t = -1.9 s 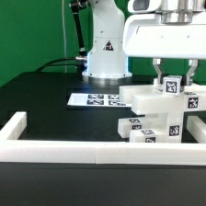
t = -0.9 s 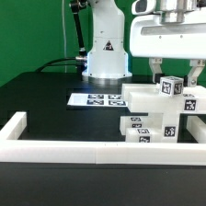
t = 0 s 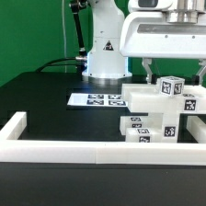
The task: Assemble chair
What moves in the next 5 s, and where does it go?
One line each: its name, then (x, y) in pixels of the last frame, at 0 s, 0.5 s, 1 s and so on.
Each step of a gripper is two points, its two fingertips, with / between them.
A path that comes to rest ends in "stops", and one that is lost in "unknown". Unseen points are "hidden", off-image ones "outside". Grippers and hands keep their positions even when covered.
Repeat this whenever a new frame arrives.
white tagged cube nut: (172, 86) (172, 86) (172, 86) (171, 86) (167, 87) stops
gripper: (156, 83)/(192, 84) (154, 84)/(187, 84) (163, 84)/(178, 84) (162, 83)/(178, 84) (155, 83)/(185, 85) (151, 70)/(187, 70) (151, 71)/(186, 71) (147, 65)/(181, 64) (155, 66)/(186, 65) (149, 74)/(177, 74) (146, 84)/(173, 85)

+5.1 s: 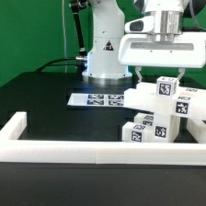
gripper: (145, 85)/(173, 86) (144, 89)/(170, 90) (140, 98)/(166, 100) (142, 97)/(167, 99) (139, 94)/(165, 95) (135, 95)/(162, 96) (138, 95)/(164, 96) (142, 99)/(168, 99) (141, 105)/(167, 106) (150, 105)/(161, 105) (146, 96)/(158, 96)

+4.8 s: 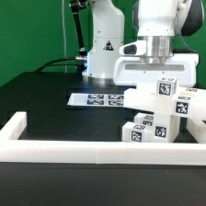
white tagged cube nut: hidden (155, 82) (157, 74) (158, 67) (161, 65) (164, 63) (169, 65) (176, 69) (177, 72) (176, 74) (176, 76)
gripper: (147, 103)/(158, 103) (150, 81)/(162, 80) (151, 75)/(164, 75) (150, 68)/(163, 67) (150, 69)/(164, 68) (157, 62)/(172, 61) (161, 64)/(176, 63) (168, 70)/(183, 70) (168, 72)/(183, 71) (168, 73)/(183, 73) (168, 77)/(182, 76)

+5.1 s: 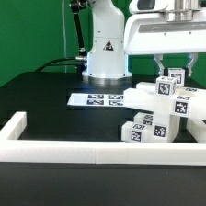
white tagged cube nut: (166, 86) (166, 86) (166, 86) (165, 86) (160, 85) (156, 84) stops
white tagged cube nut: (176, 77) (176, 77) (176, 77) (176, 77) (178, 77) (180, 77) (181, 77) (182, 77) (182, 77) stops
gripper: (168, 77)/(182, 76) (168, 77)/(182, 76) (168, 77)/(182, 76) (168, 76)/(183, 76) (172, 76)/(185, 76) (175, 76)/(185, 76) (171, 75)/(194, 76) (168, 77)/(201, 76) (167, 77)/(201, 76) (167, 78)/(198, 76) (176, 77)/(189, 77)

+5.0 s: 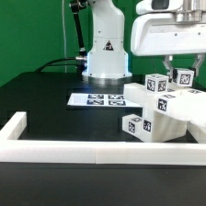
gripper: (176, 77)/(189, 77) (175, 77)/(190, 77) (175, 77)/(190, 77) (178, 77)/(191, 77) (178, 77)/(193, 77) (171, 77)/(204, 76) (171, 76)/(204, 75) (171, 77)/(202, 75) (180, 77)/(194, 76) (179, 77)/(194, 76) (180, 77)/(194, 76)

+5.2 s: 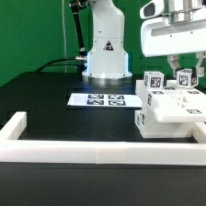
gripper: (182, 77)/(195, 76) (178, 77)/(201, 76) (176, 78)/outside (176, 77)/outside (175, 78)/(204, 76) (183, 77)/(197, 77) (183, 78)/(198, 77) (184, 77)/(196, 77) (182, 78)/(204, 76) (177, 78)/outside (178, 77)/outside

